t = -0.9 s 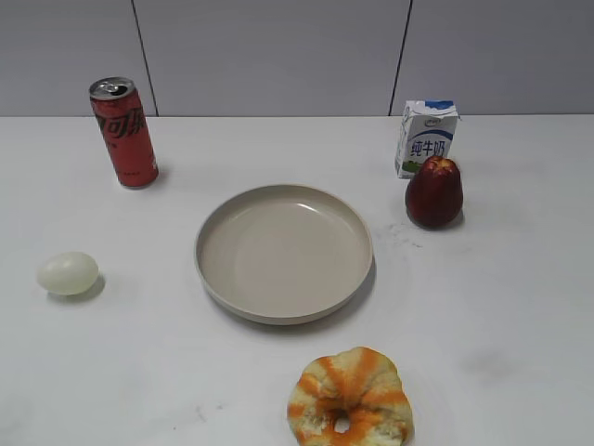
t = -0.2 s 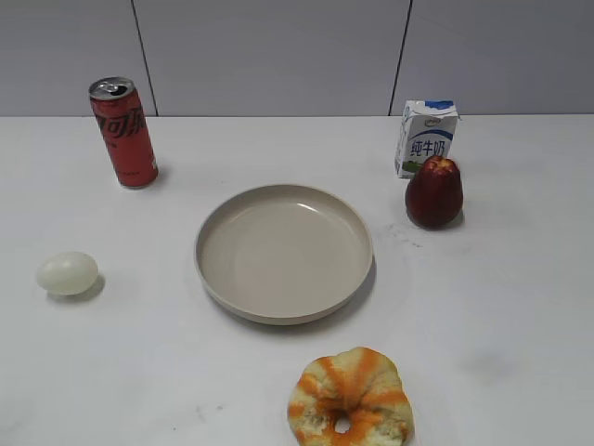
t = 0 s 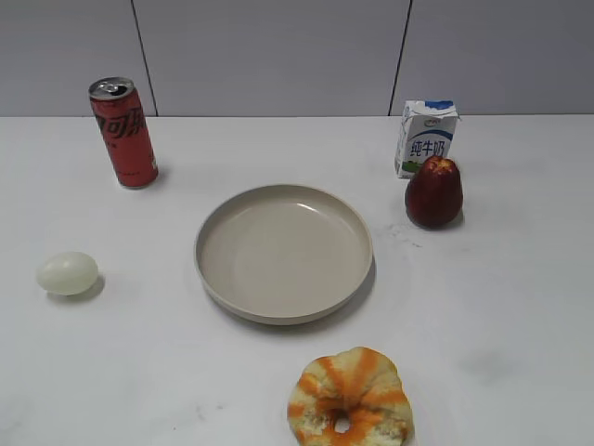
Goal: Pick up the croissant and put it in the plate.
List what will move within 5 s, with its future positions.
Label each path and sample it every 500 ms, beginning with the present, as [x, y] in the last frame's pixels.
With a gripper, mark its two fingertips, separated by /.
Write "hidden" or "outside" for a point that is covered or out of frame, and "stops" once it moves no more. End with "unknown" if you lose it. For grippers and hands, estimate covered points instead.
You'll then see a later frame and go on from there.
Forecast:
orange-striped ring croissant: [350, 402] [350, 402] [350, 402] [352, 404] [355, 405] [339, 330] [297, 221] [288, 229] [277, 234] [283, 226] [283, 226]
robot's right gripper: outside [490, 283]/[538, 270] [370, 391]/[409, 355] [358, 414]/[394, 376] [372, 407]/[385, 394] [369, 349]/[382, 335] [309, 197]/[324, 190] [297, 242]/[310, 237] [272, 225]/[313, 212] [284, 163]/[327, 150] [501, 63]/[554, 61]

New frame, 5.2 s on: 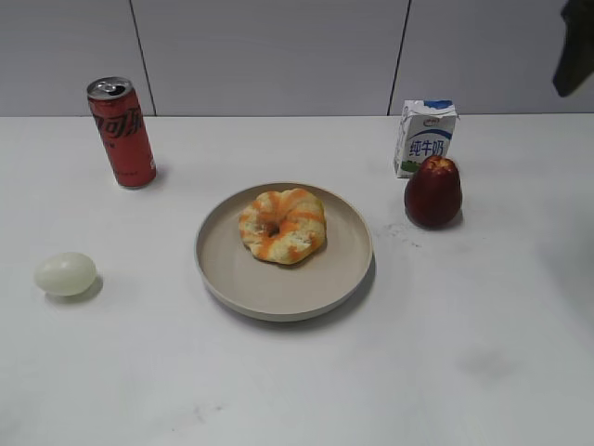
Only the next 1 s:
robot's right gripper: [566, 77]/outside outside outside

